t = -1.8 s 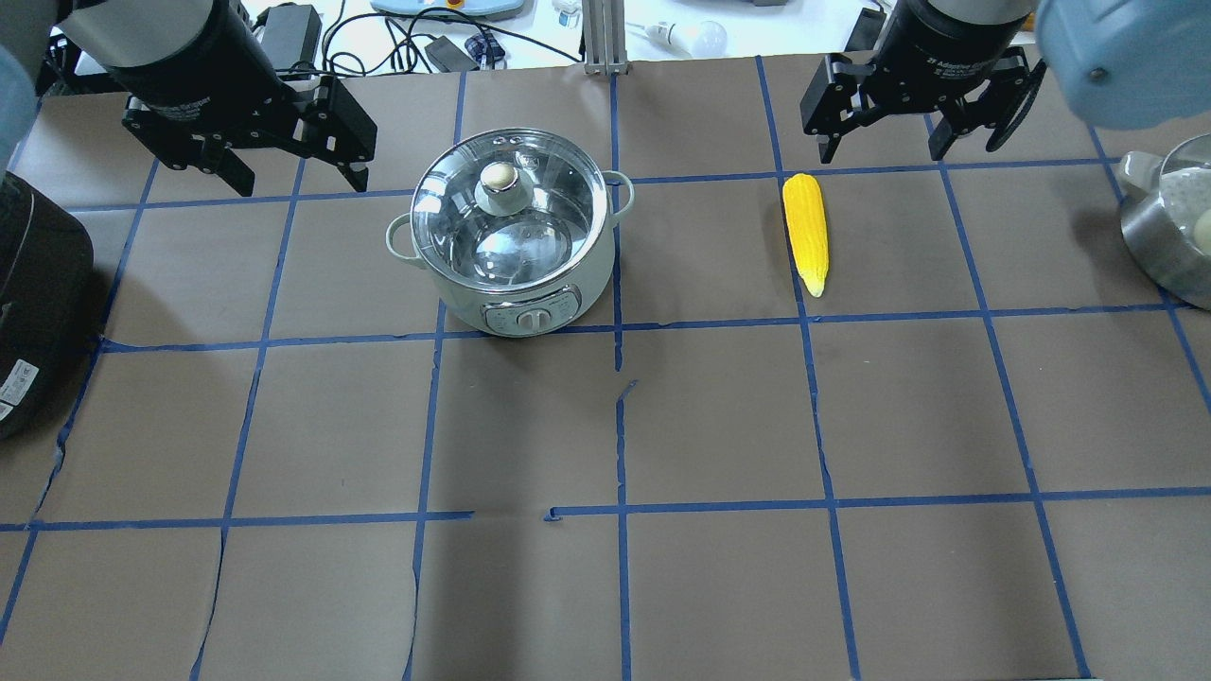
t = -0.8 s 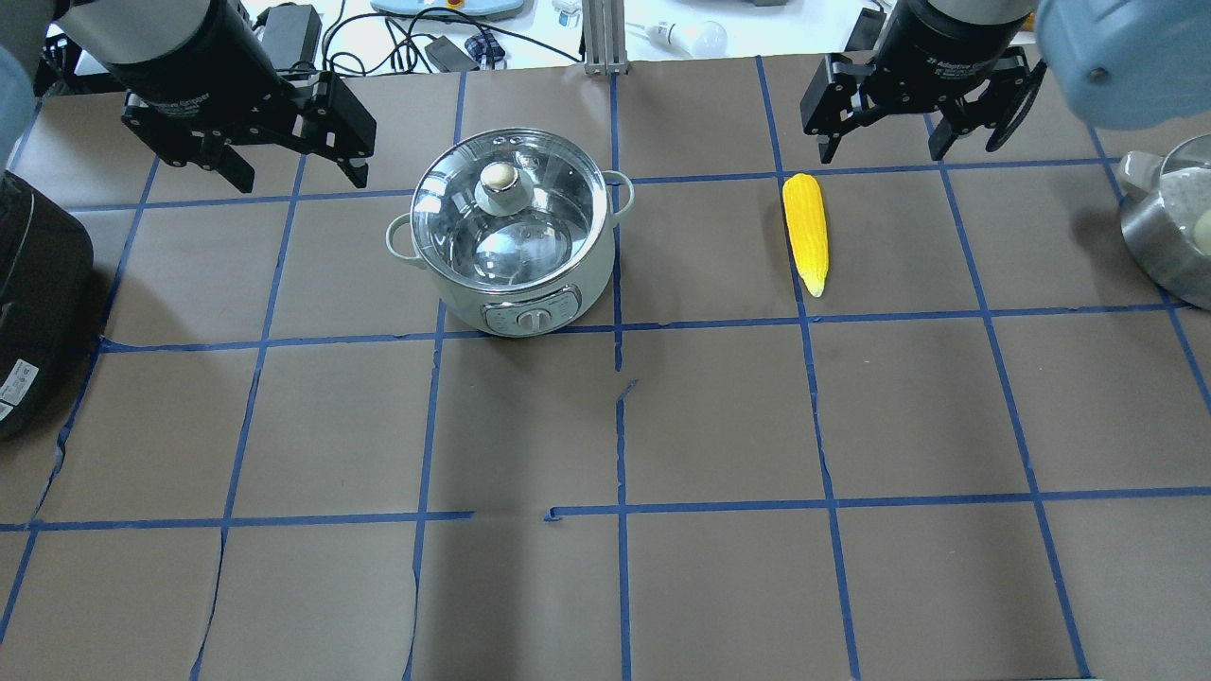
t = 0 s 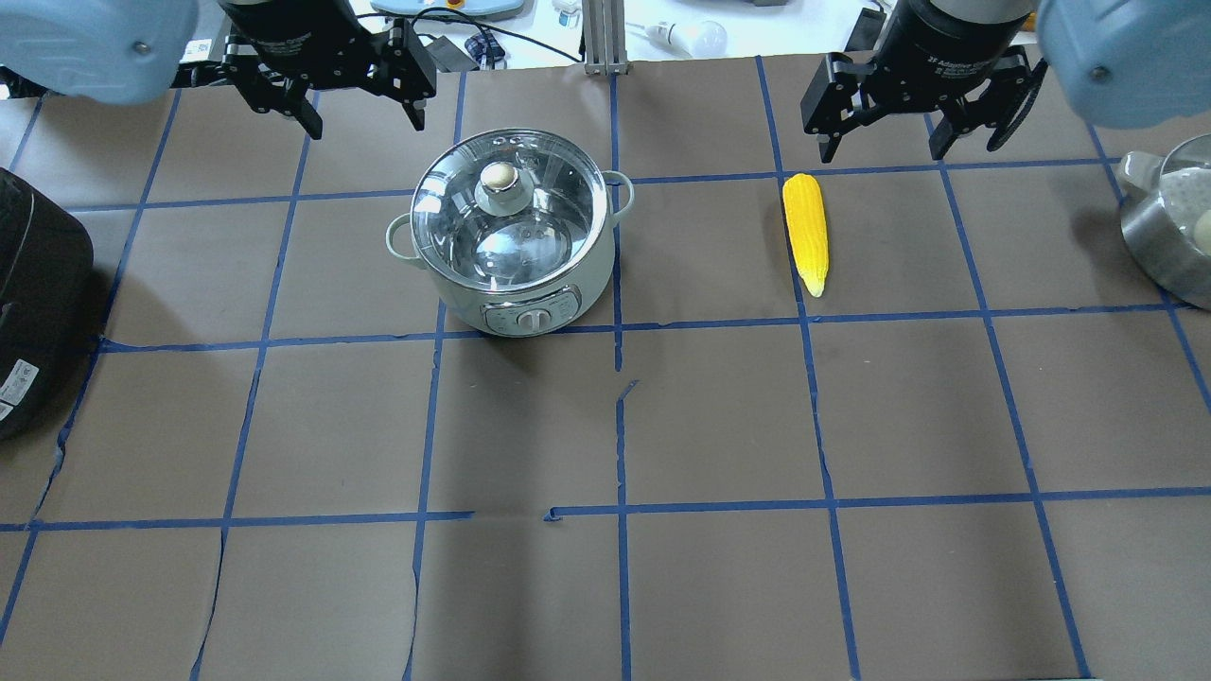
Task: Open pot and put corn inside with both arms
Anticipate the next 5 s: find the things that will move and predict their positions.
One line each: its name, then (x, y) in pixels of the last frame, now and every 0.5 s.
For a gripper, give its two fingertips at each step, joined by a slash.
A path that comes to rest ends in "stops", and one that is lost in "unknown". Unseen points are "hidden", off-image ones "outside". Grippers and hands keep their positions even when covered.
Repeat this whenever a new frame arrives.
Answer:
glass pot lid: (509, 208) (509, 208) (509, 208) (509, 208) (509, 208) (504, 208) (502, 203) (421, 186) (305, 195) (261, 253) (248, 295)
robot's left gripper: (322, 131)/(416, 122) (411, 159)/(491, 152) (444, 176)/(517, 172) (456, 179)/(527, 174) (461, 183)/(528, 179) (478, 183)/(516, 181) (473, 172)/(511, 169) (394, 155)/(434, 154) (238, 174)/(277, 176) (208, 227)/(243, 230) (223, 277)/(256, 279)

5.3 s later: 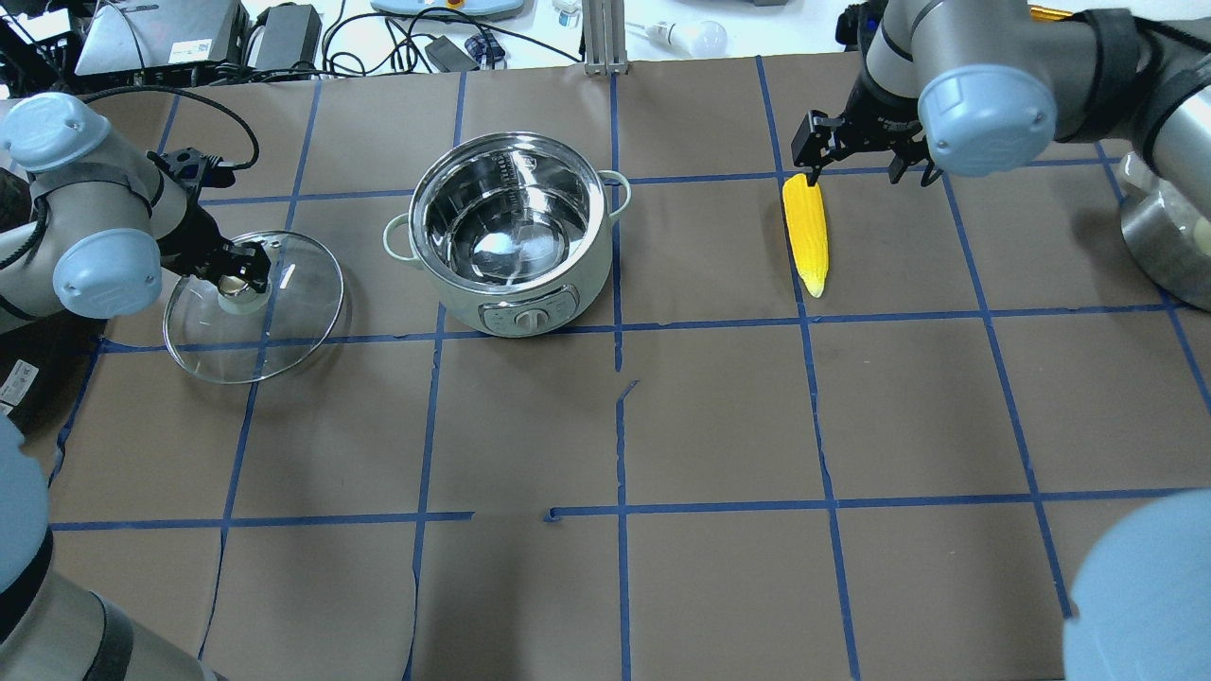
yellow corn cob: (806, 233) (806, 233) (806, 233) (806, 233) (809, 220) (731, 185) (628, 156) (524, 203) (505, 223) stops
robot's left gripper: (229, 283)/(262, 285) (232, 284)/(267, 285) (217, 269)/(271, 271) (205, 203)/(276, 211) (215, 193)/(295, 194) (228, 164)/(319, 172) (220, 142)/(317, 158) (217, 142)/(314, 159) stops
robot's right gripper: (817, 177)/(893, 175) (807, 198)/(873, 196) (789, 211)/(850, 212) (789, 221)/(832, 221) (799, 207)/(823, 207) (753, 146)/(779, 144) (614, 131)/(643, 133) (504, 178)/(531, 183) (493, 199)/(518, 203) (495, 211)/(520, 216) (488, 207)/(528, 214)

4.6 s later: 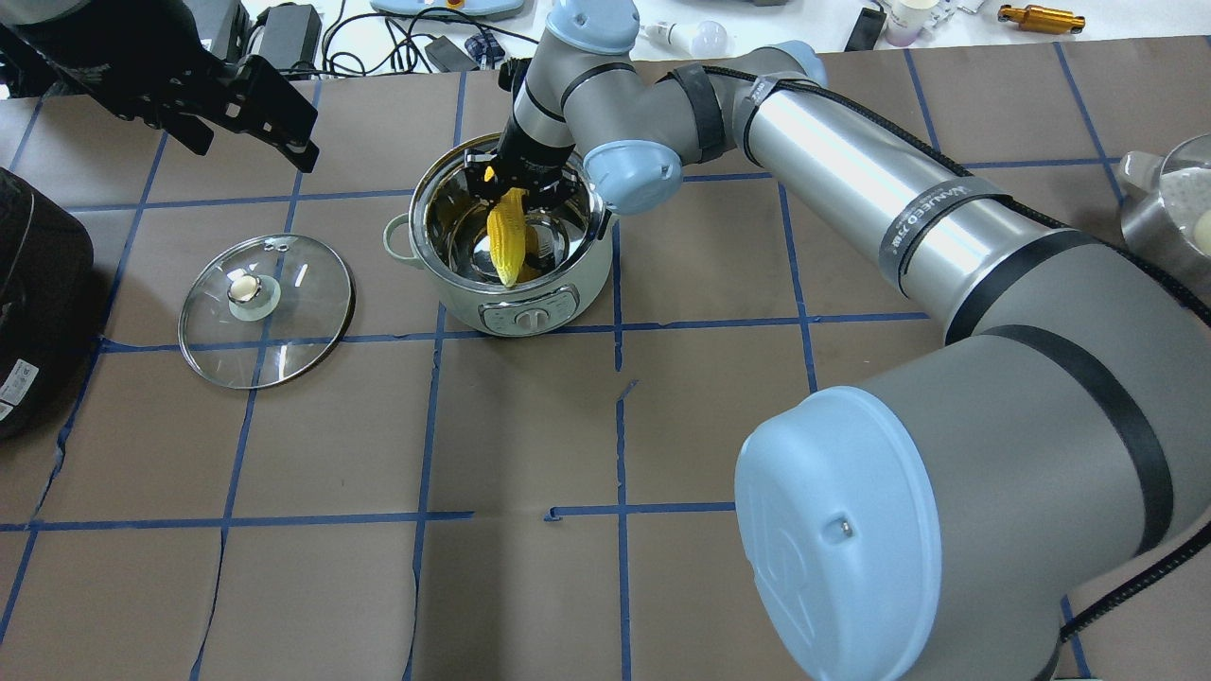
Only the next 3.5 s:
robot's left gripper: (212, 147)/(309, 162) (211, 149)/(309, 164) (209, 151)/(307, 166) (211, 152)/(308, 166) (215, 153)/(312, 166) (205, 151)/(305, 160) (208, 156)/(314, 142) (236, 143)/(339, 129)
robot's right gripper: (495, 212)/(520, 217) (482, 201)/(535, 211) (517, 194)/(591, 204) (656, 169)/(741, 170) (808, 159)/(909, 150) (836, 166)/(943, 157) (825, 160)/(931, 152) (819, 150)/(924, 141)

